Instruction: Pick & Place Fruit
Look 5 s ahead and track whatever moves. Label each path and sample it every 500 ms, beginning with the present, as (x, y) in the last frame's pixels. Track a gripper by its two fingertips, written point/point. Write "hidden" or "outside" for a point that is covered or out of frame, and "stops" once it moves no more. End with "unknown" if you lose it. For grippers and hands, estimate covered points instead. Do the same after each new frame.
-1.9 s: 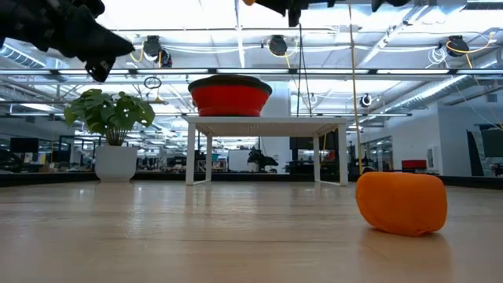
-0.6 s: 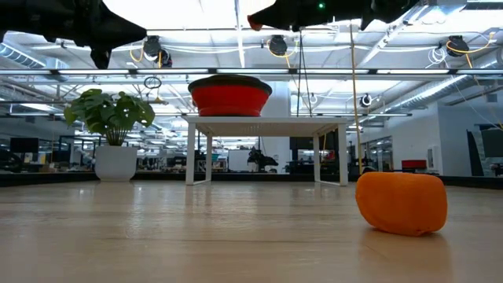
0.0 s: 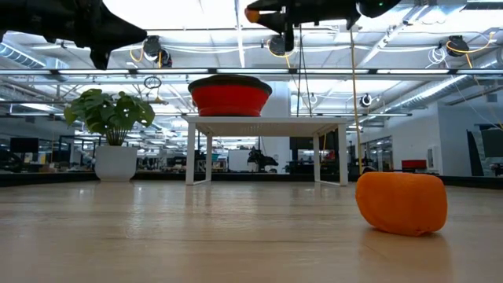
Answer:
small orange fruit piece: (253, 15) (256, 31) (254, 54) (249, 75) hidden hidden hidden hidden hidden hidden hidden
robot's left gripper: (147, 35)/(147, 34) (148, 37)/(148, 35) (148, 39)/(148, 38) (148, 43)/(148, 41) (152, 52)/(152, 51) (157, 58)/(157, 57) (157, 58)/(157, 57) (156, 54)/(156, 53) (157, 50)/(156, 48) (158, 40)/(158, 39) (158, 38)/(157, 37)
robot's right gripper: (249, 6)/(250, 14) (254, 12)/(255, 21) (247, 47)/(249, 51) (242, 72)/(244, 74) (243, 77)/(246, 79) (242, 49)/(243, 53) outside outside outside (473, 25)/(411, 44) (444, 121)/(340, 134)

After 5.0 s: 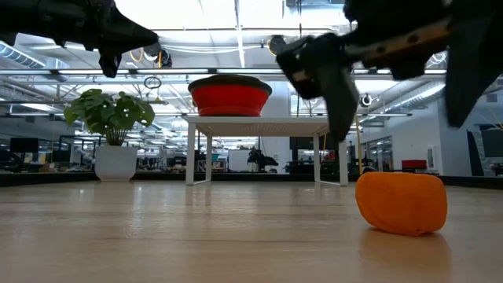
orange toy fruit: (402, 204) (402, 204) (394, 190) (283, 112) hidden hidden hidden hidden (211, 0) stops
robot's left gripper: (158, 38)/(157, 37) (158, 38)/(157, 36) (158, 38)/(157, 36) (158, 29)/(158, 28) (150, 4)/(148, 1) outside outside (192, 2)/outside outside (216, 1)/outside outside
robot's right gripper: (444, 121)/(340, 134) (449, 199)/(347, 201) (420, 207)/(366, 207) (290, 114)/(276, 121) (206, 4)/(213, 13) outside outside outside outside stops

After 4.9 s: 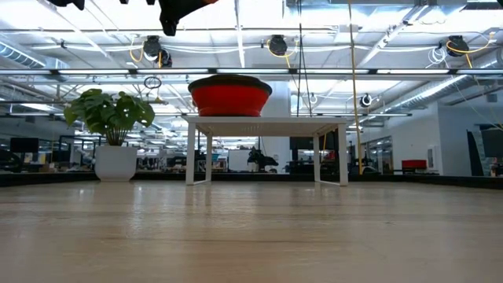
orange toy fruit: (210, 0) (211, 0) (211, 1) (215, 14) (220, 31) (227, 61) hidden hidden hidden hidden hidden
robot's left gripper: outside outside outside (216, 13)/(216, 2) (220, 27)/(222, 21) (230, 61)/(233, 58) (227, 86)/(232, 84) (227, 89)/(232, 86) (224, 93)/(230, 90) (221, 95)/(231, 90) (211, 52)/(222, 44)
robot's right gripper: outside outside outside outside (239, 19)/(246, 19) (274, 20)/(274, 20) (318, 21)/(318, 21) (341, 36)/(341, 36) stops

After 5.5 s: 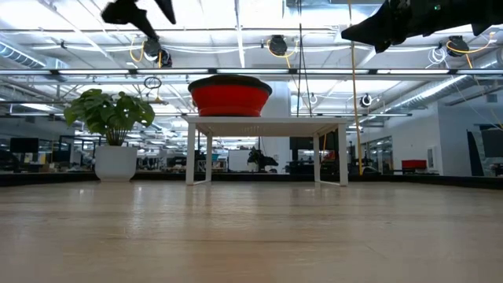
knife with cream handle: hidden hidden hidden hidden hidden hidden hidden hidden hidden (122, 96) (229, 28)
robot's left gripper: (161, 42)/(177, 27) (94, 50)/(117, 36) outside/(25, 83) outside outside outside outside outside outside (125, 104)/(131, 98) (229, 35)/(233, 29)
robot's right gripper: (342, 34)/(342, 34) (342, 34)/(342, 34) (343, 34)/(343, 34) (343, 33)/(343, 33) (343, 32)/(343, 32) (343, 31)/(343, 31) (345, 28)/(345, 28) (345, 28)/(345, 28) outside outside outside

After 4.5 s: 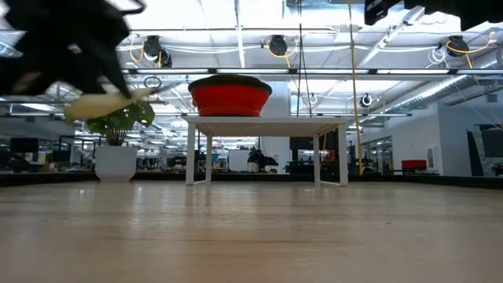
knife with cream handle: (115, 101) (222, 33) (237, 30) (243, 29) (243, 25) (243, 30) (243, 28) (247, 24) (249, 22) (251, 23) (255, 25)
robot's left gripper: (114, 110)/(120, 103) (226, 37)/(231, 32) (237, 34)/(241, 30) (245, 32)/(249, 28) (247, 23)/(251, 18) (243, 26)/(247, 22) (241, 26)/(245, 21) (246, 22)/(250, 17) (249, 18)/(253, 13) (248, 18)/(253, 13) (248, 20)/(258, 6)
robot's right gripper: outside outside (307, 7)/(307, 8) outside/(271, 4) outside/(262, 7) outside/(240, 5) (240, 2)/(245, 27) outside/(243, 24) (239, 5)/(241, 18) (240, 10)/(241, 14) (244, 17)/(245, 20)

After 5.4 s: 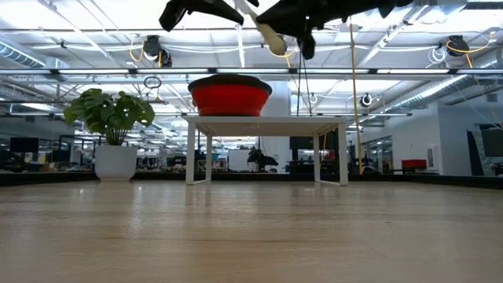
knife with cream handle: (266, 31) (299, 42) (307, 71) (306, 94) (306, 104) (308, 107) (310, 110) (318, 113) (319, 113) (320, 113) (314, 114)
robot's left gripper: (246, 20)/(257, 4) (245, 22)/(255, 7) (246, 18)/(256, 0) (247, 17)/(257, 0) (249, 14)/outside (250, 25)/(255, 11) (250, 25)/(254, 11) (250, 27)/(253, 14) (251, 30)/(253, 16) (251, 32)/(253, 18) (245, 35)/(246, 20)
robot's right gripper: (257, 22)/(258, 25) (297, 40)/(298, 43) (305, 71)/(306, 73) (303, 91)/(304, 93) (302, 101)/(303, 103) (304, 104)/(305, 106) (306, 108)/(308, 111) (310, 114)/(312, 116) stops

